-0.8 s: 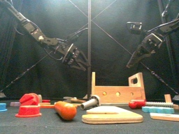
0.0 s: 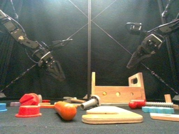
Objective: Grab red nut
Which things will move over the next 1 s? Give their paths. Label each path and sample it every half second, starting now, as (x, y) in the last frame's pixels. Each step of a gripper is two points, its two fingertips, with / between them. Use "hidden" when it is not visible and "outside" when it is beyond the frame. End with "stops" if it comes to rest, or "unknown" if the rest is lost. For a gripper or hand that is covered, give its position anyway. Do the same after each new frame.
left gripper: (61, 81)/(65, 79) (44, 98)/(46, 97) (44, 103)/(47, 102)

